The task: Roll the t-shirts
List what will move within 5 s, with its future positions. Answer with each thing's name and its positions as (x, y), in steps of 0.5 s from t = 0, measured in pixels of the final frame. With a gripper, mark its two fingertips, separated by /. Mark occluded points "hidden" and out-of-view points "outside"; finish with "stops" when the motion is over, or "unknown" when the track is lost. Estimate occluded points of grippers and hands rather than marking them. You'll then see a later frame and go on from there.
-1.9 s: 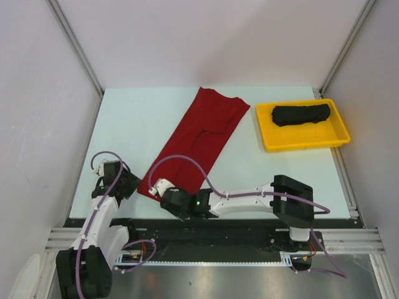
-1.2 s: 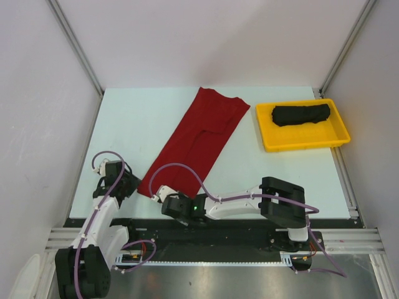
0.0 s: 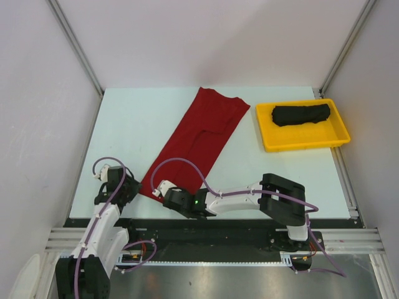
red t-shirt: (195, 146) (196, 145) (198, 142) (200, 140) stops
robot's left gripper: (135, 192)/(140, 185) (139, 188)/(139, 188) (147, 170)/(147, 170) (160, 152)/(160, 152) (161, 153)/(163, 151) (156, 146)/(160, 142) (175, 165)/(175, 165) (169, 164)/(169, 164) (158, 160)/(159, 160) stops
robot's right gripper: (186, 206)/(186, 206) (185, 205)/(185, 205) (187, 190)/(187, 190) (198, 178)/(198, 178) (198, 171)/(206, 168) (198, 173)/(202, 171) (203, 173)/(205, 172) (205, 175)/(206, 174) (208, 177)/(208, 177) (198, 171)/(201, 170) (179, 173)/(183, 172)

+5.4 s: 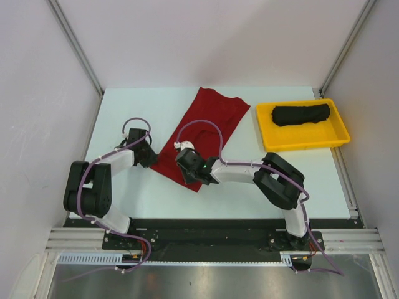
robot's left gripper: (157, 161)/(157, 161) (157, 161)/(157, 161) (153, 159)/(157, 156) (149, 171)/(153, 166) (150, 169)/(154, 165) (151, 168)/(152, 166) (147, 166)/(147, 166) (140, 171)/(140, 171) (141, 163)/(146, 159) (138, 171)/(147, 163) (141, 179)/(148, 171)
robot's right gripper: (185, 179)/(188, 178) (198, 184)/(200, 183) (199, 184)/(202, 182) (190, 193)/(194, 189) (194, 194)/(198, 190) (195, 192)/(197, 191) (193, 194)/(193, 194) (187, 198)/(187, 198) (189, 194)/(189, 194) stops

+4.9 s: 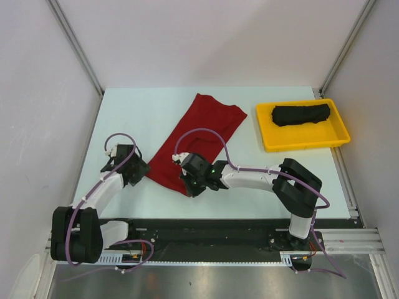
robot's left gripper: (140, 178)/(148, 170) (142, 175)/(149, 168) (143, 166)/(144, 165) (147, 161)/(148, 160) (151, 159)/(153, 157) (149, 154)/(157, 148) (160, 166)/(161, 166) (173, 171)/(173, 171) (175, 169)/(175, 169) stops
robot's right gripper: (189, 193)/(189, 193) (190, 192)/(190, 192) (191, 190)/(191, 190) (191, 187)/(191, 187) (195, 185)/(195, 185) (196, 185)/(196, 185) (195, 185)/(195, 185) (195, 185)/(195, 185) (194, 188)/(202, 184) (183, 189)/(192, 180) (187, 188)/(192, 180)

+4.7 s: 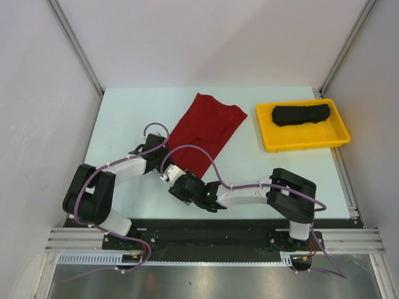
robot's left gripper: (176, 167)/(176, 167) (176, 167)/(177, 166) (176, 157)/(178, 155) (164, 158)/(164, 157) (158, 156)/(163, 153) (149, 157)/(156, 150) (150, 168)/(159, 158) (154, 164)/(156, 160) (155, 162)/(156, 160) (145, 157)/(156, 147) (167, 162)/(167, 162)
robot's right gripper: (183, 192)/(191, 181) (187, 184)/(190, 179) (190, 180)/(190, 180) (189, 182)/(189, 181) (190, 180)/(190, 179) (190, 180)/(191, 180) (191, 179)/(191, 179) (192, 178)/(192, 178) stops

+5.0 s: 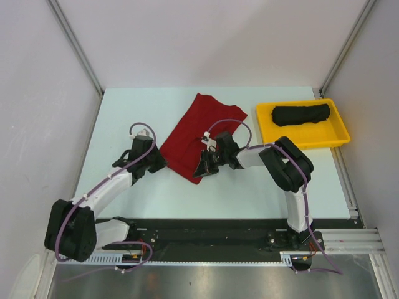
red t-shirt: (200, 138) (200, 137) (201, 136) (203, 135) (203, 135) (203, 134) (204, 132) stops
robot's left gripper: (167, 162)/(167, 162) (175, 163)/(175, 163) (177, 159)/(177, 159) (180, 155)/(180, 155) (182, 154)/(182, 154) (182, 154)/(182, 153) (170, 142)/(176, 137) (171, 161)/(174, 158) (178, 154)/(180, 152) (180, 149)/(182, 148) (175, 152)/(178, 151)
robot's right gripper: (194, 176)/(195, 176) (195, 176)/(195, 176) (198, 170)/(204, 171) (196, 170)/(206, 165) (189, 178)/(198, 167) (191, 172)/(195, 166) (192, 168)/(195, 165) (194, 165)/(196, 164) (194, 163)/(197, 163) stops

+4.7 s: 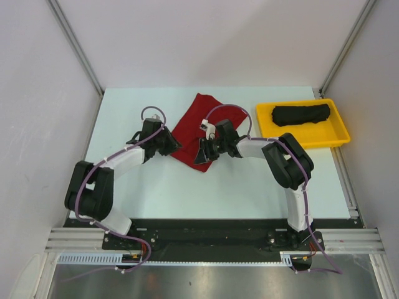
robot's left gripper: (178, 148)/(182, 146) (177, 157)/(179, 156) (182, 153)/(183, 153) (184, 148)/(186, 148) (188, 144)/(189, 143) (190, 143)/(193, 140) (176, 139)/(181, 134) (179, 133)/(182, 130) (177, 136)/(180, 133) (162, 135)/(165, 132) (164, 151)/(171, 142)
robot's right gripper: (195, 163)/(197, 162) (196, 161)/(198, 161) (196, 161)/(201, 160) (199, 149)/(208, 145) (193, 159)/(203, 150) (198, 163)/(206, 154) (200, 161)/(205, 156) stops

